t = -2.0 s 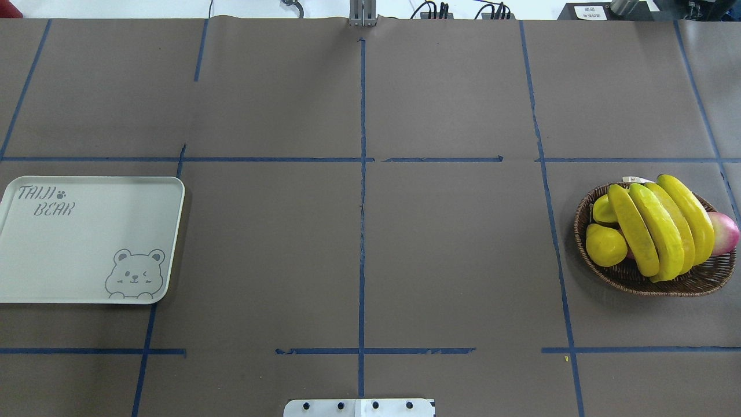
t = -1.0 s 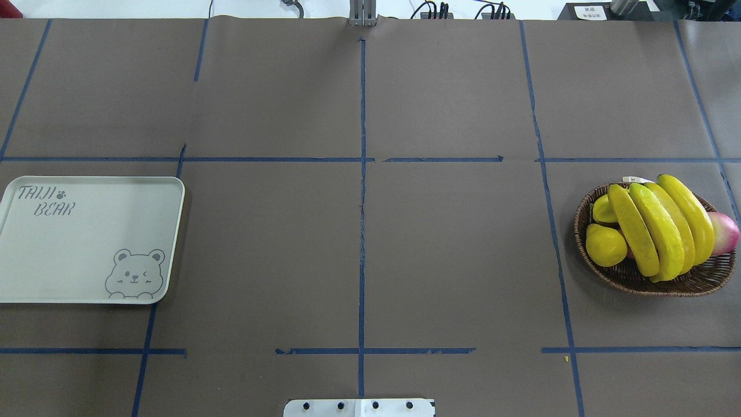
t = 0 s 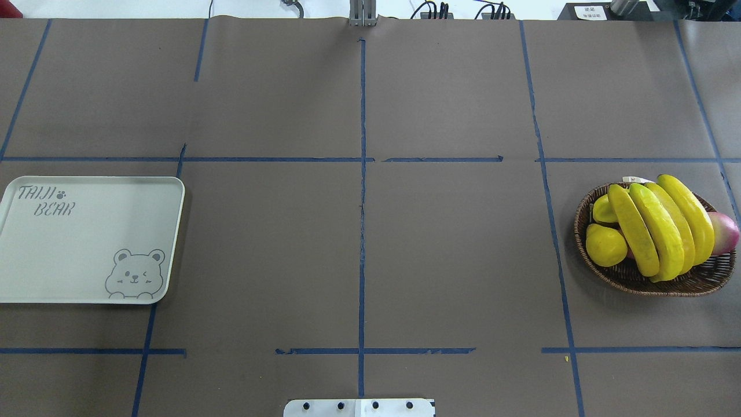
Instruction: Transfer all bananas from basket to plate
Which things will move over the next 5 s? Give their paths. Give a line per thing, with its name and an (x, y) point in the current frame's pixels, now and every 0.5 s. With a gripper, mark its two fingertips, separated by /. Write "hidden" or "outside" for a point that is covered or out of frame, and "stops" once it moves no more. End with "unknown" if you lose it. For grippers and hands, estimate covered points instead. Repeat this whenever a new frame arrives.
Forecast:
robot's right gripper: outside (692, 164)/(739, 159) (630, 194)/(677, 185) (616, 219)/(653, 207) (624, 235)/(657, 222) (622, 243)/(652, 230) (624, 246)/(653, 233) stops

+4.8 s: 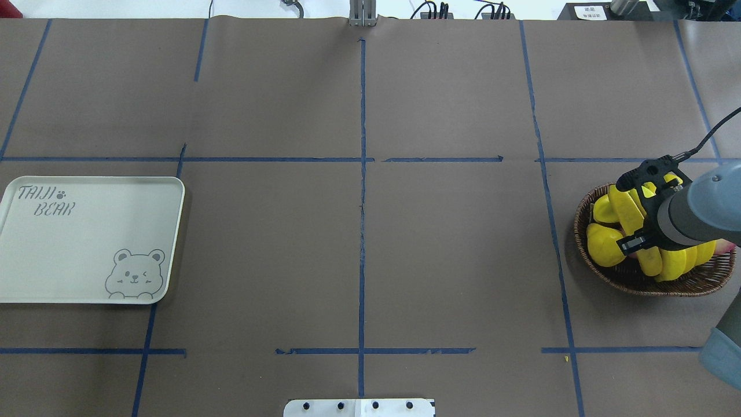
yellow banana: (637, 228) (640, 222) (648, 210) (647, 195) (605, 179) (527, 171) (449, 183) (412, 203) (383, 214) (361, 223) (359, 230)
robot's left gripper: outside outside outside outside outside outside (118, 127)/(148, 106) (235, 143)/(262, 106) (311, 187)/(341, 150) (330, 198)/(360, 161) (348, 213)/(377, 178)
robot's right gripper: (629, 245)/(652, 235) (631, 240)/(651, 232) (639, 226)/(660, 219) (644, 205)/(664, 201) (604, 180)/(622, 178) (517, 175)/(535, 178) (440, 188)/(459, 193) (405, 209)/(424, 212) (367, 225)/(387, 226) (355, 232)/(375, 233) (352, 238)/(371, 238)

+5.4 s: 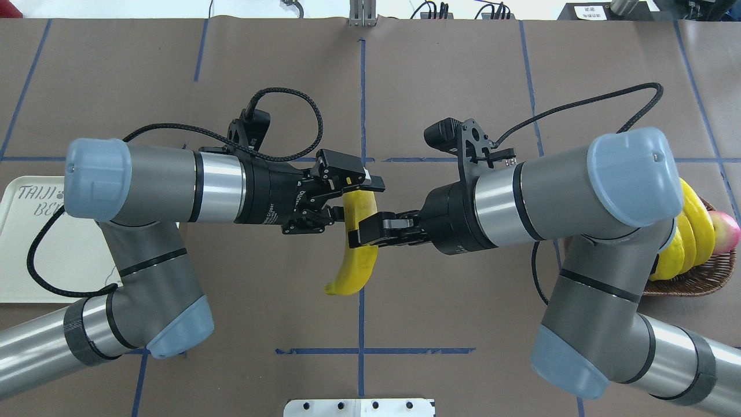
yellow banana: (358, 233) (351, 229) (344, 226) (261, 228) (151, 232) (53, 220) (15, 213) (10, 219) (16, 226) (30, 229) (30, 229)
robot's left gripper: (355, 215)/(381, 183) (364, 209)/(376, 196) (356, 203)/(367, 190) (274, 183)/(286, 174) (149, 212)/(164, 206) (55, 197)/(72, 192) (12, 190)/(30, 187) (7, 197)/(25, 194) (18, 205)/(37, 202) (4, 207)/(53, 198) (39, 190)/(85, 181)
robot's right gripper: (351, 240)/(371, 240) (347, 243)/(374, 243) (343, 238)/(388, 239) (350, 217)/(395, 220) (369, 201)/(413, 206) (378, 195)/(422, 201) (381, 196)/(424, 201) (384, 197)/(427, 203) (385, 197)/(428, 203) (391, 197)/(434, 203) (483, 179)/(522, 187)

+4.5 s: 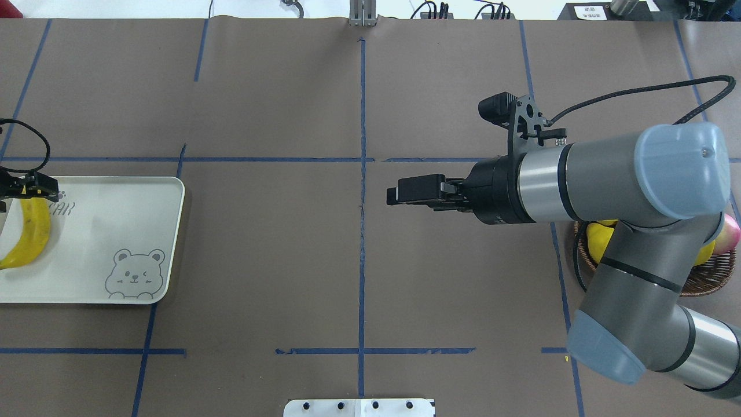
bright yellow banana: hidden hidden hidden (661, 229) (661, 229) (661, 229) (661, 229) (661, 229) (661, 229) (663, 227) (659, 207)
robot's left gripper: (4, 207)/(53, 197) (40, 189)/(87, 181) (108, 174)/(151, 160) (178, 192)/(219, 174) (205, 204)/(246, 188) (218, 213)/(259, 198) (219, 214)/(260, 198) (218, 214)/(259, 198) (218, 215)/(259, 199) (220, 216)/(260, 201) (226, 216)/(267, 199)
robot's right gripper: (393, 197)/(435, 203) (487, 179)/(526, 187) (580, 202)/(620, 203) (618, 221)/(659, 221) (635, 229)/(677, 228) (648, 229)/(691, 227) (648, 231)/(688, 228) (648, 234)/(681, 232) (651, 236)/(676, 234) (658, 233)/(674, 231) (661, 211)/(675, 211)

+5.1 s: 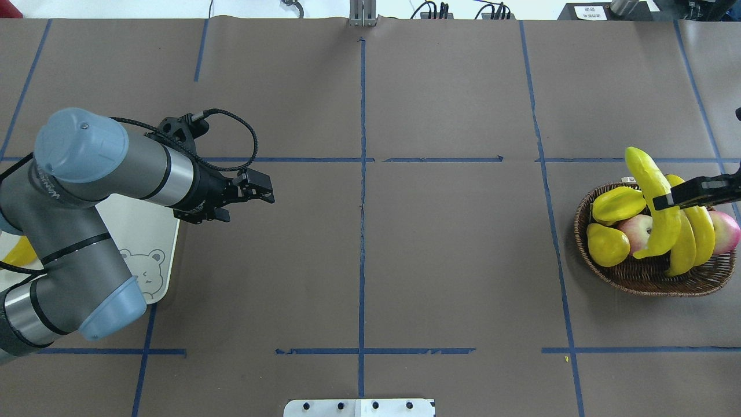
bright yellow banana: (658, 203) (557, 186) (469, 178) (414, 199) (381, 220) (379, 226) (376, 233) (364, 236) (318, 231) (252, 226) (147, 225)
robot's left gripper: (228, 215)/(269, 199) (248, 211)/(288, 191) (288, 194)/(324, 166) (325, 199)/(357, 164) (340, 199)/(373, 164) (349, 209)/(382, 176) (361, 215)/(388, 189) (369, 210)/(382, 198) (351, 207)/(363, 196) (251, 200)/(267, 193) (138, 201)/(156, 196)
robot's right gripper: (653, 204)/(667, 204) (562, 166)/(575, 167) (457, 182)/(473, 183) (403, 200)/(419, 202) (370, 231)/(388, 233) (364, 240)/(382, 241) (364, 241)/(382, 242) (359, 240)/(391, 242) (360, 233)/(404, 237) (391, 215)/(433, 222) (423, 205)/(464, 213)

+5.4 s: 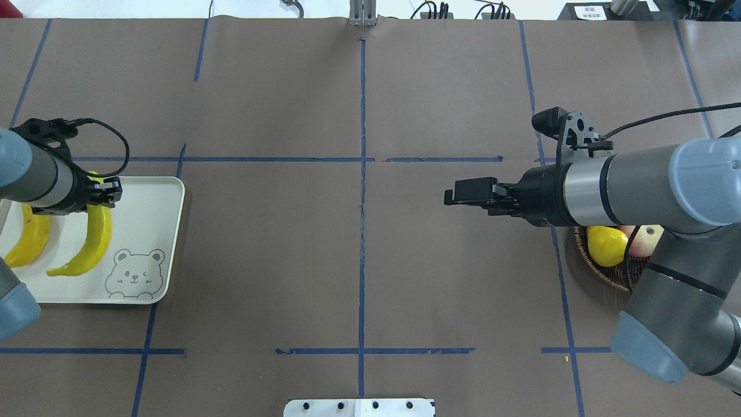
bright yellow banana: (93, 231) (78, 232) (63, 233) (54, 234) (54, 234) (54, 234) hidden hidden hidden hidden hidden
robot's left gripper: (93, 207)/(112, 202) (72, 214)/(90, 209) (49, 207)/(69, 204) (43, 202)/(93, 193) (108, 195)/(154, 181) (183, 201)/(225, 181) (201, 208)/(244, 186) stops
robot's right gripper: (448, 198)/(488, 208) (514, 181)/(555, 188) (572, 167)/(614, 170) (612, 169)/(655, 168) (646, 182)/(691, 179) (680, 208)/(727, 200) (688, 218)/(729, 210) (681, 228)/(718, 219) (673, 234)/(700, 227) (672, 237)/(694, 231) (674, 239)/(696, 233)

